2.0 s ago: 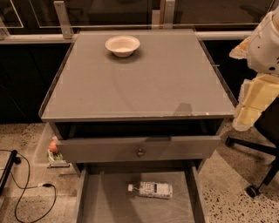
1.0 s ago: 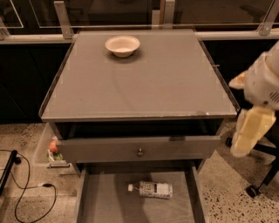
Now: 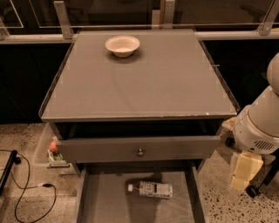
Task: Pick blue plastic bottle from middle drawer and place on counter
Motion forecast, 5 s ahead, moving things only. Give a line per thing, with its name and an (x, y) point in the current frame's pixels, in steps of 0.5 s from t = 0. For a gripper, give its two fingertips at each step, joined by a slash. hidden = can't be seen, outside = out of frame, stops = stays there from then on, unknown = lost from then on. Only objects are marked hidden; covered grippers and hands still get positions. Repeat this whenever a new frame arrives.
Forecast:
robot gripper with yellow fingers: (222, 125)/(233, 192) (214, 136)/(225, 199) (198, 154)/(207, 212) (197, 156)/(205, 214) (191, 165)/(196, 218) (186, 172)/(188, 221) (183, 173)/(183, 221) (171, 174)/(170, 220) (164, 173)/(163, 218) (161, 171)/(159, 216) (161, 171)/(158, 216)

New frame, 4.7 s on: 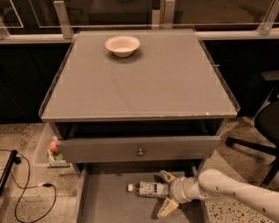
clear plastic bottle with white cap: (152, 189) (152, 189) (151, 189) (149, 189) (148, 189) (149, 189) (148, 193) (148, 198) (149, 190) (149, 180) (149, 171)
robot gripper with yellow fingers: (161, 171)/(159, 216) (161, 171)/(158, 215) (159, 176)/(156, 209) (157, 181)/(155, 203) (156, 182)/(155, 201) (158, 181)/(155, 201) (158, 184)/(156, 206) (158, 186)/(158, 211) (159, 178)/(159, 204) (159, 169)/(160, 195) (158, 159)/(160, 186)

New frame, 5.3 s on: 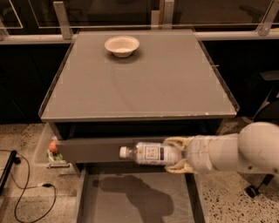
clear plastic bottle with white cap: (153, 154) (158, 147) (161, 133) (165, 103) (168, 75) (168, 68) (170, 58) (167, 58) (164, 64) (162, 67) (161, 66)
robot gripper with yellow fingers: (164, 141)/(166, 169) (168, 134)/(170, 163) (171, 120)/(173, 149) (176, 89)/(177, 118) (178, 61)/(179, 91) (179, 56)/(179, 84) (181, 47)/(180, 73) (179, 49)/(176, 73) (175, 55)/(173, 77) (173, 58)/(170, 79) (172, 57)/(170, 78)

